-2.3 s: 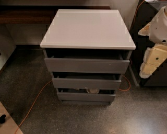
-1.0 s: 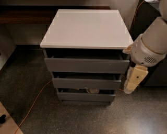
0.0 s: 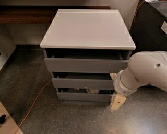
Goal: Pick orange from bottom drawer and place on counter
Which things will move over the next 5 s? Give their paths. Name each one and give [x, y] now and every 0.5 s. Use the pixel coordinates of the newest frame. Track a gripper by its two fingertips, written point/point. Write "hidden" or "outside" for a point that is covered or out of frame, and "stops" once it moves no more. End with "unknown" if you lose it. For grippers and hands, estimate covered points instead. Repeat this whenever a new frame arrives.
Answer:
robot gripper: [110, 74]/[112, 110] [108, 77]/[109, 112] [108, 78]/[109, 112] [106, 81]/[106, 112] [104, 85]/[104, 112] [103, 87]/[102, 112] [103, 88]/[102, 111] [104, 90]/[103, 112] [105, 93]/[104, 114] [104, 93]/[103, 113] [105, 92]/[103, 111]

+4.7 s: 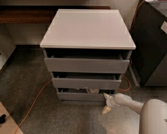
gray drawer: [86, 91] [86, 91] [86, 91] [86, 91] [86, 91] [86, 91] [86, 92] [86, 93] [86, 94] [86, 95] [86, 96]
white bowl: [93, 88] [93, 88] [93, 88] [93, 88] [93, 88] [93, 89] [93, 91] [93, 92] [93, 93] [93, 94] [93, 96]
brown chip bag: [75, 80] [75, 80] [75, 80] [75, 80] [75, 80] [75, 80] [75, 82] [75, 83] [75, 83] [75, 85] [74, 86]
robot gripper: [104, 93]/[103, 113] [105, 92]/[103, 111] [104, 91]/[102, 109] [104, 90]/[101, 108] [103, 91]/[99, 107] [101, 92]/[99, 104] [100, 94]/[99, 101] [100, 95]/[99, 102] [100, 96]/[99, 103] [100, 98]/[99, 104] [100, 100]/[99, 105]

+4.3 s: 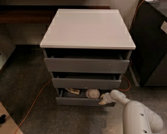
gray drawer: [86, 94] [86, 96] [86, 97] [86, 97] [86, 97] [86, 98] [86, 99] [86, 100] [86, 102] [86, 102] [86, 103]
orange: hidden hidden hidden hidden hidden hidden hidden [94, 89] [94, 90] [94, 91] [94, 93]
white bowl: [93, 94] [93, 95] [93, 96] [93, 97] [93, 97] [93, 98] [93, 99] [93, 101] [93, 103] [93, 105] [93, 106]
brown chip bag: [75, 84] [75, 86] [74, 87] [74, 88] [74, 88] [74, 88] [74, 90] [74, 91] [74, 93] [74, 94] [74, 95]
robot gripper: [100, 97]/[99, 103] [100, 99]/[99, 105] [100, 101]/[99, 107] [100, 102]/[99, 108] [99, 102]/[99, 108] [100, 103]/[99, 109] [100, 104]/[99, 110] [100, 106]/[99, 112] [100, 109]/[99, 115] [100, 110]/[100, 116] [100, 111]/[100, 118]

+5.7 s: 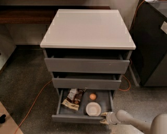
robot gripper: [101, 114]/[100, 122] [103, 110]/[101, 126] [104, 107]/[101, 130] [102, 103]/[99, 125] [101, 101]/[98, 119] [100, 102]/[98, 113] [99, 106]/[99, 108] [99, 109]/[99, 110] [99, 112]/[99, 114] [100, 114]/[99, 115] [100, 115]/[100, 117]

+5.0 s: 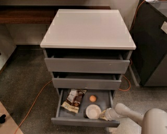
gray drawer: [86, 107] [86, 108] [86, 109] [86, 111] stops
orange: [93, 99] [93, 100] [93, 102] [93, 104] stops
white bowl: [94, 112] [94, 113] [94, 115] [94, 118] stops
brown chip bag: [74, 100] [74, 101] [74, 103] [74, 105] stops
robot gripper: [100, 115]/[100, 117] [100, 117]/[100, 119] [100, 119]/[100, 120] [100, 120]/[100, 122] [99, 118]/[99, 120] [97, 113]/[97, 114] [95, 107]/[95, 108] [95, 102]/[94, 106] [98, 96]/[92, 110] [98, 95]/[91, 111] [98, 96]/[90, 111]

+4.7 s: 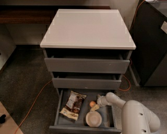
orange: [93, 104] [93, 104] [93, 104] [93, 104] [94, 104] [95, 104] [95, 105] [96, 106] [97, 105] stops
robot gripper: [98, 95]/[91, 111] [98, 96]/[90, 111] [97, 97]/[91, 110] [95, 99]/[91, 108] [95, 100]/[92, 107] [96, 100]/[93, 108] [96, 101]/[94, 109] [97, 101]/[95, 111] [97, 100]/[95, 111] [97, 99]/[96, 110] [97, 98]/[96, 110]

